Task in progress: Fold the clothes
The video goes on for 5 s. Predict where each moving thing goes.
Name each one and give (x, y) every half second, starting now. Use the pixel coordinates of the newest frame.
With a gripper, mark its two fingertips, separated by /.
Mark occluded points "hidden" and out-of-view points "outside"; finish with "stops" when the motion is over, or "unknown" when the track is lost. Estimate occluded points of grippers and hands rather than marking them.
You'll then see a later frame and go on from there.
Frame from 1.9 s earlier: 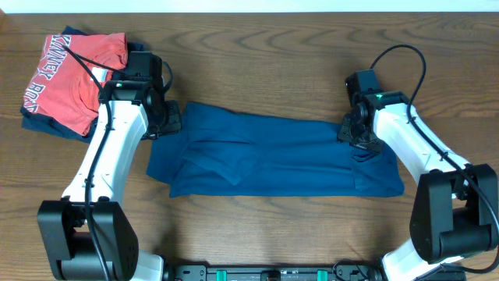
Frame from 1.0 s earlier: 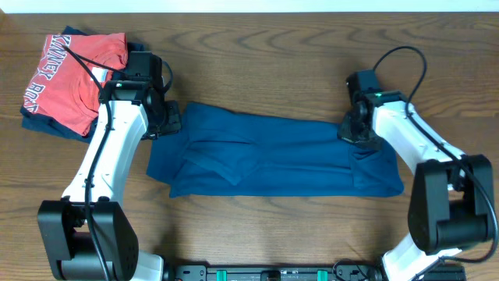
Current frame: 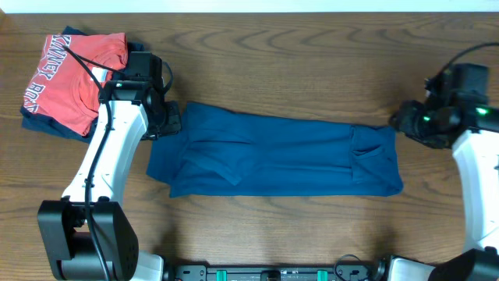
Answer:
blue t-shirt: (271, 155) (271, 155) (270, 154) (269, 154) (267, 154) (272, 155) (280, 157) stops
robot's right gripper: (390, 121)/(409, 130) (372, 166)/(388, 177) (381, 168)/(392, 179) (387, 155)/(394, 162) (382, 166)/(391, 174) (387, 180)/(387, 180) (400, 175)/(408, 182) (400, 194)/(405, 199) (394, 180)/(408, 193) (403, 173)/(418, 185) (401, 187)/(401, 187)

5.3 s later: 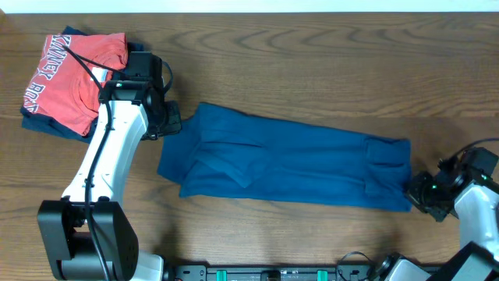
robot's right gripper: (408, 196)/(408, 196) (407, 195)/(407, 195) (399, 189)/(405, 196) (403, 165)/(421, 183) (400, 174)/(400, 174) (393, 160)/(408, 171) (395, 172)/(400, 176) (393, 176)/(393, 176) (388, 190)/(390, 191) (374, 175)/(379, 177) (384, 185)/(400, 200)

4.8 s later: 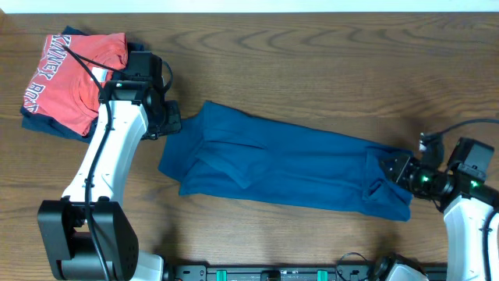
blue t-shirt: (283, 162) (283, 161) (281, 159) (281, 158) (281, 158) (281, 158) (283, 158) (284, 157) (284, 157) (291, 156) (303, 155)
robot's left gripper: (158, 128)/(172, 125) (158, 128)/(172, 126) (158, 128)/(172, 126) (158, 128)/(173, 126) (158, 129)/(173, 126) (174, 128)/(187, 126) (178, 128)/(192, 125) (187, 128)/(204, 125) (180, 121)/(203, 120) stops
robot's right gripper: (380, 164)/(391, 171) (389, 193)/(407, 214) (387, 198)/(387, 198) (391, 172)/(400, 184) (387, 166)/(397, 176) (384, 152)/(388, 157) (380, 132)/(389, 141) (396, 138)/(418, 150) (401, 158)/(418, 172) (398, 162)/(399, 163) (424, 155)/(424, 155)

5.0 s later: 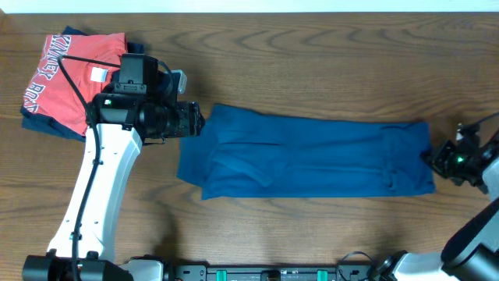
blue t-shirt: (303, 155) (305, 155) (290, 154) (289, 154) (290, 154) (287, 154) (285, 154) (284, 154) (284, 154) (283, 154) (278, 155)
robot's right gripper: (424, 155)/(424, 155) (415, 151)/(415, 151) (365, 143)/(365, 143) (343, 143)/(343, 143) (391, 137)/(391, 137) (367, 140)/(367, 140) (322, 137)/(341, 136) (335, 152)/(347, 153) (313, 161)/(318, 160) (331, 158)/(347, 157) (322, 169)/(322, 169)

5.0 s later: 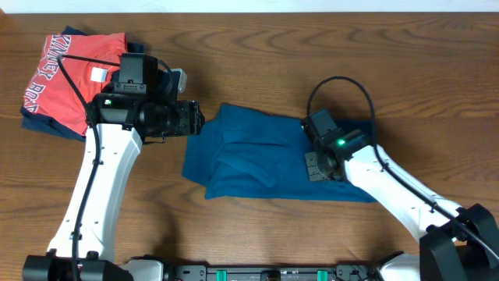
robot's right gripper: (322, 169)/(322, 169) (314, 171)/(321, 169) (317, 183)/(330, 181) (329, 176)/(329, 176) (307, 186)/(320, 181) (328, 139)/(328, 139) (318, 142)/(318, 142) (330, 160)/(330, 160) (322, 192)/(323, 192) (349, 141)/(371, 148) (375, 148)/(395, 160)

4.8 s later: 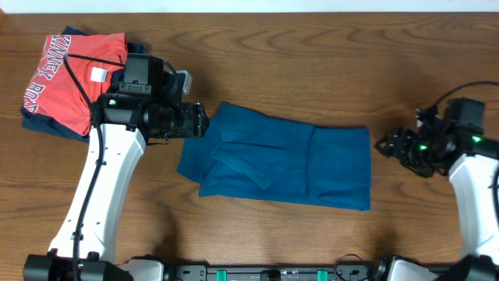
blue t-shirt: (274, 158) (274, 158) (275, 158) (278, 158) (289, 161) (277, 158) (251, 142) (266, 148) (276, 156) stops
robot's left gripper: (182, 122)/(207, 122) (179, 133)/(210, 134) (190, 149)/(220, 149) (203, 152)/(230, 150) (226, 159)/(237, 160) (224, 165)/(226, 165) (202, 125)/(203, 125) (249, 128)/(250, 128) (282, 144)/(292, 148) (267, 125)/(286, 131) (249, 135)/(250, 135)
robot's right gripper: (377, 145)/(398, 159) (374, 147)/(394, 158) (373, 148)/(393, 159) (373, 148)/(393, 159) (374, 148)/(392, 159) (374, 148)/(392, 158) (374, 148)/(391, 158) (373, 147)/(390, 157) stops

